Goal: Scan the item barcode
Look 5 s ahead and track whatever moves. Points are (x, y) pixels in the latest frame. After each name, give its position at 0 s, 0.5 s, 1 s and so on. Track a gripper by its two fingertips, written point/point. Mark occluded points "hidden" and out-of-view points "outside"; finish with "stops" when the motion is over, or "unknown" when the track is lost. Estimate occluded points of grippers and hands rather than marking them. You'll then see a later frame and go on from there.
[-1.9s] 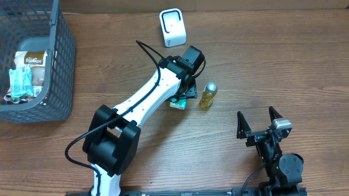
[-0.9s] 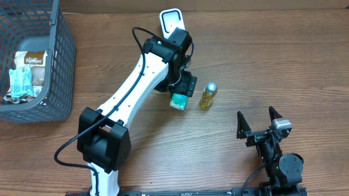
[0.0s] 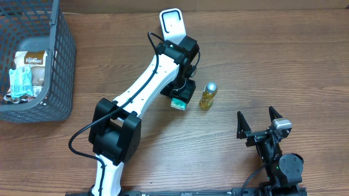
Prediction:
small teal tissue pack: (179, 100) (172, 94) (161, 88) (160, 99) (160, 106) (159, 106) (158, 106) (148, 102) (144, 98) stops
robot's left gripper: (173, 97)/(187, 102) (171, 90)/(183, 94) (152, 83)/(165, 85) (150, 93)/(163, 95) (161, 92)/(172, 94) (153, 99)/(159, 101) (155, 106)/(156, 106) (139, 94)/(139, 94) (144, 87)/(144, 87) (146, 86)/(146, 86) (148, 86)/(148, 86)

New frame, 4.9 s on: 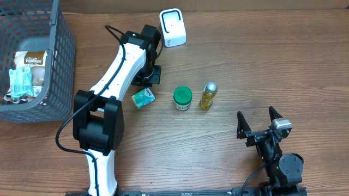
robot's left gripper: (148, 86)/(148, 86) (148, 86)/(148, 86) (149, 86)/(149, 86) (152, 84)/(154, 84) stops

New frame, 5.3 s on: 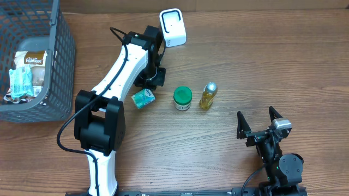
small teal tissue pack: (143, 98) (143, 99) (142, 99) (143, 95) (143, 94) (142, 94) (142, 95) (141, 95) (145, 92) (162, 81) (169, 88)
robot's left gripper: (154, 89)/(154, 89) (151, 94)/(155, 96) (144, 100)/(145, 100) (147, 86)/(150, 86) (144, 91)/(151, 93) (142, 94)/(148, 96) (141, 91)/(148, 94) (141, 92)/(148, 94) (142, 94)/(142, 94) (165, 75)/(165, 75) (169, 85)/(169, 85)

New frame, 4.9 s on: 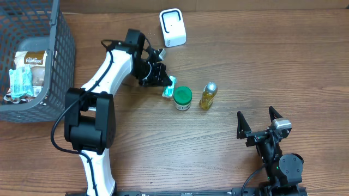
small teal tissue pack: (169, 87) (168, 91) (167, 94) (168, 94) (169, 95) (169, 95) (166, 93) (170, 98) stops
robot's left gripper: (170, 84)/(170, 84) (166, 88)/(166, 87) (165, 91)/(168, 90) (162, 92)/(168, 89) (164, 91)/(171, 88) (168, 94)/(169, 94) (166, 91)/(166, 91) (167, 96)/(172, 94) (160, 78)/(168, 73) outside outside

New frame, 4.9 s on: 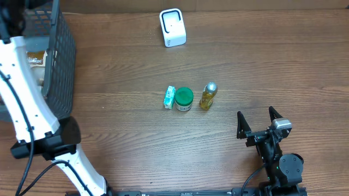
robot's left gripper: (3, 2)/outside outside/(29, 56) (23, 89)/(41, 83) (19, 84)/(36, 77) (25, 84)/(36, 80) (29, 82)/(29, 82) (18, 83)/(41, 74) (19, 88)/(46, 80) (19, 91)/(46, 85) (24, 90)/(43, 86) (21, 90)/(48, 83)

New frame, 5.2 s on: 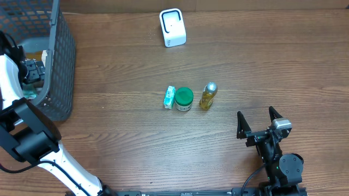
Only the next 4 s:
robot's left gripper: (16, 85)/(44, 77) (22, 88)/(50, 80) (24, 87)/(52, 81) (26, 90)/(48, 85) (28, 90)/(47, 86) (34, 83)/(44, 80) (12, 55)/(31, 49) (13, 85)/(39, 73) (17, 92)/(40, 81)

